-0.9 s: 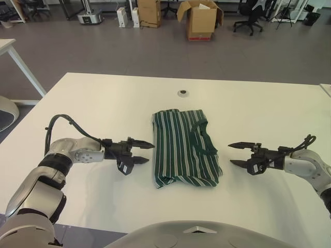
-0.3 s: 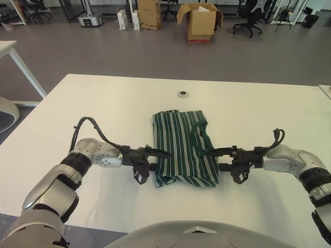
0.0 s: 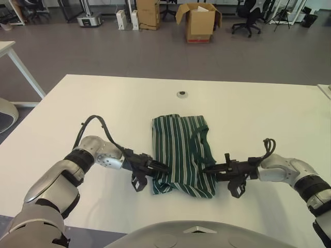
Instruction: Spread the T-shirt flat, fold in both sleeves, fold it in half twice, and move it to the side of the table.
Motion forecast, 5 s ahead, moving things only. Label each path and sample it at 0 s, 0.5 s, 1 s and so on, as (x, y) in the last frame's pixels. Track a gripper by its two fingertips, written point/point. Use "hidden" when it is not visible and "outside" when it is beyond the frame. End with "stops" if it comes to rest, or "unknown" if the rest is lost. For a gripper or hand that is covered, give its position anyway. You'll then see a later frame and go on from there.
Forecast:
green striped T-shirt: (182, 157) (177, 182) (183, 154) (190, 118) (189, 123) (178, 123) (124, 119) (78, 121) stops
left gripper: (171, 171)/(169, 173) (153, 204)/(151, 205) (161, 163)/(160, 166) (171, 106)/(170, 108) (168, 111)/(168, 114) (163, 93)/(168, 99) (121, 111)/(124, 115) (88, 118)/(91, 121) (130, 77)/(139, 80) (151, 62)/(161, 64) (154, 64)/(164, 65)
right gripper: (202, 171)/(204, 174) (203, 216)/(205, 218) (206, 168)/(207, 171) (213, 110)/(213, 112) (217, 109)/(217, 113) (226, 95)/(227, 100) (233, 99)/(233, 104) (238, 98)/(240, 103) (246, 78)/(251, 81) (246, 67)/(254, 68) (245, 65)/(252, 66)

